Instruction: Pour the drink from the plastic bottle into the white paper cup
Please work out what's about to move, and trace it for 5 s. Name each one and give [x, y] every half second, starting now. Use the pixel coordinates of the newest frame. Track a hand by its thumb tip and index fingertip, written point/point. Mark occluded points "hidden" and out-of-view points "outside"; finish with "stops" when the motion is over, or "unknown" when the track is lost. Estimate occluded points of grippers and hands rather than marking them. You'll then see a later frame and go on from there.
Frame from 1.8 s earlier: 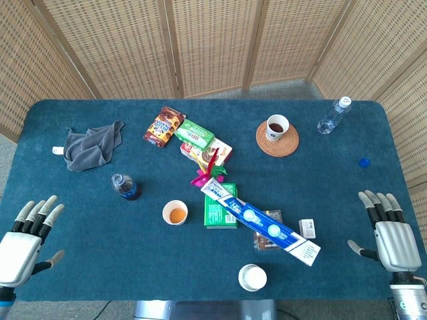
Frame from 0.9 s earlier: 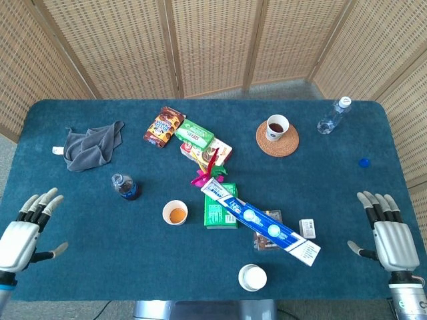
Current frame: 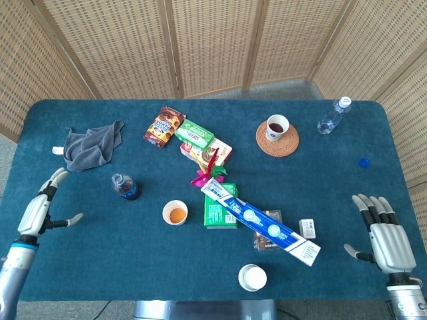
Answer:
plastic cola bottle with blue label: [125, 187] [125, 187] [125, 187] [125, 187] [125, 187] [126, 186] [129, 186] [121, 185] [111, 186] [122, 189] [132, 191]
left hand: [82, 215]/[67, 172] [103, 208]/[92, 166] [118, 205]/[109, 163] [126, 203]/[117, 162] [133, 202]/[124, 161] [137, 200]/[126, 159] [138, 195]/[134, 169] [130, 193]/[127, 172] [118, 197]/[120, 174] [125, 200]/[133, 178] [134, 201]/[145, 181]
right hand: [344, 245]/[353, 196] [345, 245]/[354, 196] [346, 244]/[355, 195] [346, 244]/[356, 195] [346, 244]/[356, 195] [347, 244]/[356, 195] [346, 245]/[356, 195] [346, 245]/[356, 195] [345, 245]/[354, 196] [348, 244]/[358, 194] [351, 243]/[364, 193]

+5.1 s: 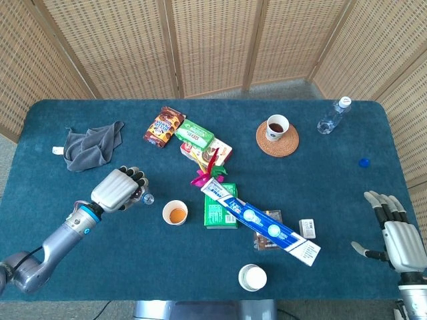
plastic cola bottle with blue label: [134, 191] [143, 192] [147, 191] [150, 190] [151, 189] [151, 189] [151, 188] [151, 187] [146, 188] [135, 187] [126, 188]
left hand: [136, 201]/[147, 181] [143, 202]/[157, 183] [149, 202]/[163, 183] [153, 202]/[167, 184] [154, 203]/[169, 186] [156, 203]/[171, 186] [156, 203]/[171, 187] [156, 203]/[171, 187] [147, 201]/[163, 183] [134, 199]/[145, 177] [128, 200]/[132, 177]
right hand: [352, 243]/[365, 193] [352, 243]/[365, 193] [352, 242]/[366, 192] [353, 242]/[367, 192] [354, 242]/[368, 191] [354, 242]/[369, 191] [353, 242]/[368, 192] [352, 243]/[366, 192] [349, 244]/[362, 194] [345, 246]/[356, 196] [343, 247]/[352, 197]

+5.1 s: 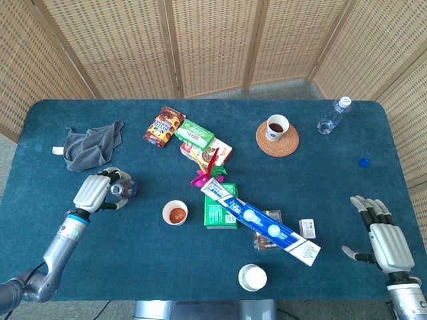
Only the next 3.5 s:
left hand: [127, 200]/[130, 177] [127, 199]/[129, 177] [126, 196]/[127, 167] [123, 197]/[123, 163] [114, 201]/[114, 163] [83, 201]/[81, 161] [49, 217]/[40, 173] [46, 227]/[39, 184]
right hand: [342, 247]/[351, 197] [341, 247]/[350, 198] [340, 248]/[349, 198] [340, 248]/[347, 199] [339, 249]/[346, 199] [340, 249]/[347, 199] [347, 245]/[357, 195] [356, 237]/[370, 189]

